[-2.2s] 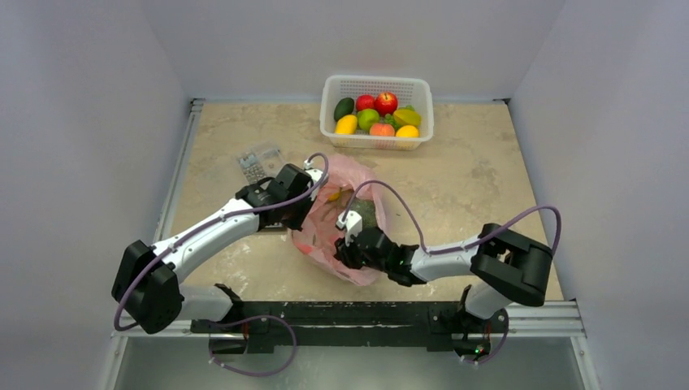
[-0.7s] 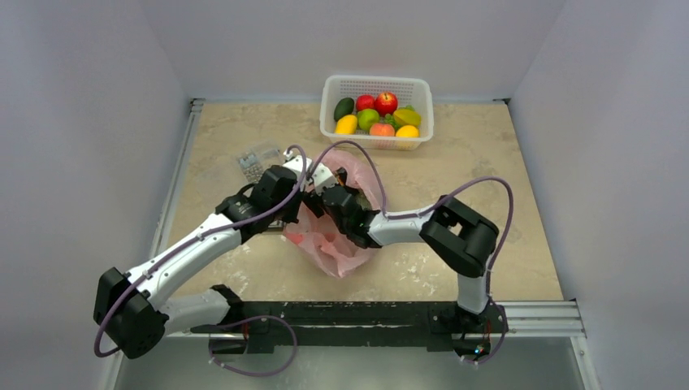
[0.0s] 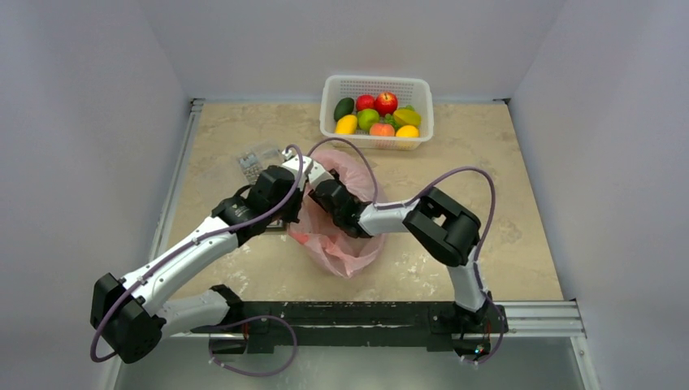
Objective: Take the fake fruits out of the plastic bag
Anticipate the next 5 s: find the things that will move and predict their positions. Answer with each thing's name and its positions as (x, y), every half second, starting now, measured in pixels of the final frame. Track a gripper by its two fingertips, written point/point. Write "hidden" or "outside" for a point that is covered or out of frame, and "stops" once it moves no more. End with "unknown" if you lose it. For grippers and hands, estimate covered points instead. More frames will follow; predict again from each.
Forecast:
orange mango: hidden (327, 194) (334, 202) (347, 139) (365, 101) hidden (379, 110) stops
robot's left gripper: (300, 206)/(300, 206) (298, 204)/(298, 204) (296, 206)/(296, 206) (294, 208)/(294, 208) (291, 208)/(291, 208) (291, 208)/(291, 208) (284, 203)/(303, 213) (296, 177)/(325, 193) (306, 182)/(327, 194) (313, 183)/(313, 183) (312, 186)/(312, 186)
robot's right gripper: (326, 191)/(336, 183) (326, 198)/(337, 189) (332, 222)/(342, 211) (340, 138)/(355, 132) (363, 107)/(377, 107) (361, 110)/(388, 109) (373, 122)/(402, 123) (389, 168)/(417, 167) (365, 233)/(389, 228) (379, 237)/(381, 237) (363, 237)/(382, 233)

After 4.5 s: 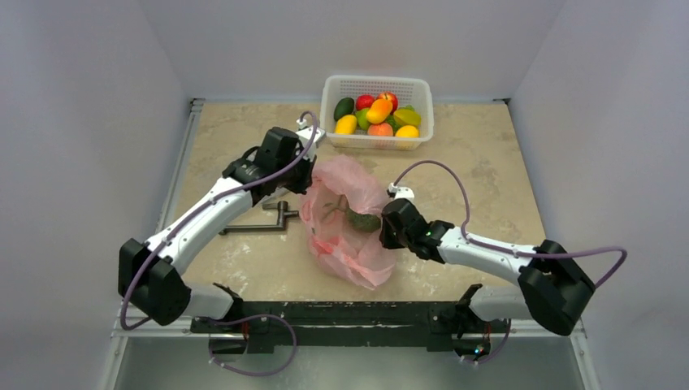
green melon with stem: (364, 215) (359, 211) (357, 212) (356, 213) hidden hidden hidden (373, 218) (368, 225) (371, 230) (369, 234)
robot's left gripper: (311, 183)/(311, 183) (313, 187)/(313, 187) (315, 188)/(315, 188) (314, 188)/(314, 188) (316, 190)/(316, 190) (316, 190)/(316, 190) (316, 190)/(316, 190) (316, 191)/(316, 191) (306, 195)/(324, 205) (307, 230)/(314, 234) (317, 236)/(317, 236)
robot's right gripper: (380, 238)/(381, 238) (361, 235)/(381, 229) (329, 235)/(348, 219) (339, 225)/(360, 209) (330, 223)/(347, 213) (347, 206)/(375, 196) (354, 202)/(383, 194) (365, 199)/(387, 198) (363, 208)/(384, 207) (364, 212)/(391, 205) (356, 224)/(386, 213)

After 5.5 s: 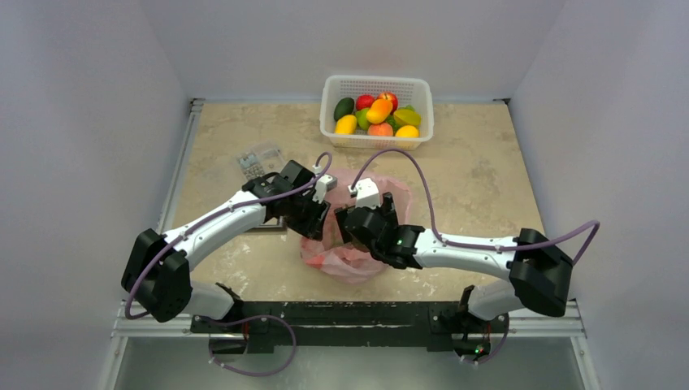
green melon with stem: (358, 232) (353, 232) (361, 235) (365, 234) hidden hidden (364, 240) (363, 240) (363, 240) (361, 240) (347, 240)
robot's right gripper: (345, 225)/(375, 215) (347, 212)/(372, 214) (352, 214)/(376, 217) (350, 214)/(377, 203) (331, 244)/(343, 229) (317, 250)/(325, 239) (324, 233)/(324, 233) (328, 224)/(328, 224) (322, 236)/(330, 227) (317, 238)/(323, 231) (324, 221)/(324, 221)

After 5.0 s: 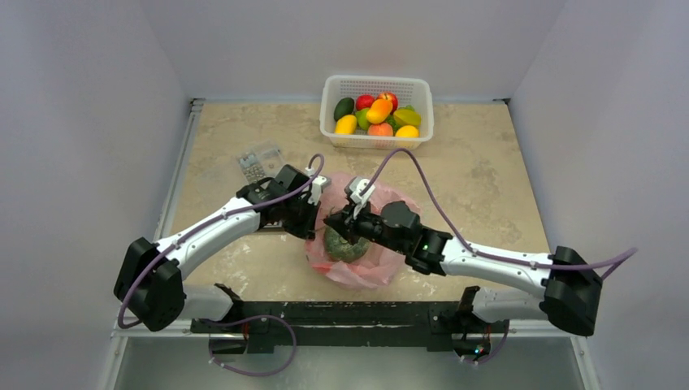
pink plastic bag: (361, 229) (358, 228) (356, 226) (354, 224) (354, 224) (354, 224) (356, 224) (357, 224) (357, 224) (356, 222) (354, 217)
orange mango: (379, 110) (379, 110) (379, 110) hidden hidden (392, 111) stops
green melon with stem: (346, 240) (356, 216) (365, 189) (370, 144) (365, 128) (359, 118) stops
robot's left gripper: (314, 238)/(314, 238) (310, 233)/(310, 233) (310, 224)/(310, 224) (306, 227)/(306, 227) (305, 226)/(305, 226) (305, 224)/(305, 224) stops
robot's right gripper: (324, 220)/(324, 220) (335, 207)/(335, 207) (352, 148)/(352, 148) (362, 92)/(362, 92) (349, 57)/(349, 57) (330, 78)/(334, 77) (330, 80)/(359, 76) (356, 140)/(387, 136) (352, 224)/(362, 215) (337, 230)/(349, 223) (333, 206)/(357, 199)

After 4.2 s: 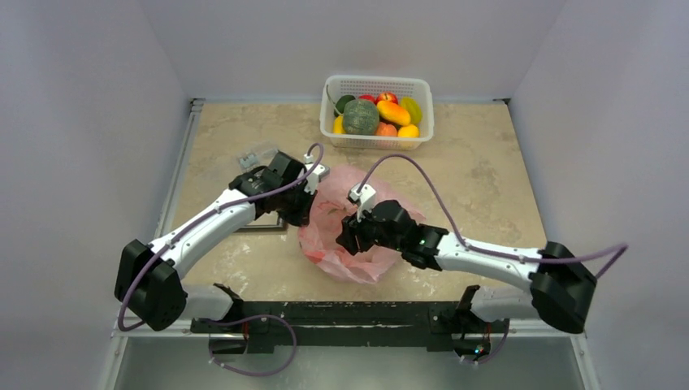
pale yellow round fruit: hidden hidden hidden hidden hidden (348, 200) (352, 171) (362, 123) (367, 98) hidden hidden
robot's left gripper: (308, 223)/(308, 223) (309, 222)/(309, 222) (310, 224)/(310, 224) (312, 226)/(312, 226) (310, 225)/(310, 225) (308, 225)/(309, 226) (292, 208)/(316, 222) (270, 194)/(297, 207) stops
robot's right gripper: (337, 239)/(346, 231) (339, 220)/(355, 213) (323, 198)/(352, 191) (330, 191)/(352, 186) (334, 191)/(356, 186) (338, 220)/(356, 209) (333, 197)/(353, 186) (350, 126)/(373, 123) (363, 91)/(385, 94) (375, 87)/(395, 91) (376, 91)/(400, 94)

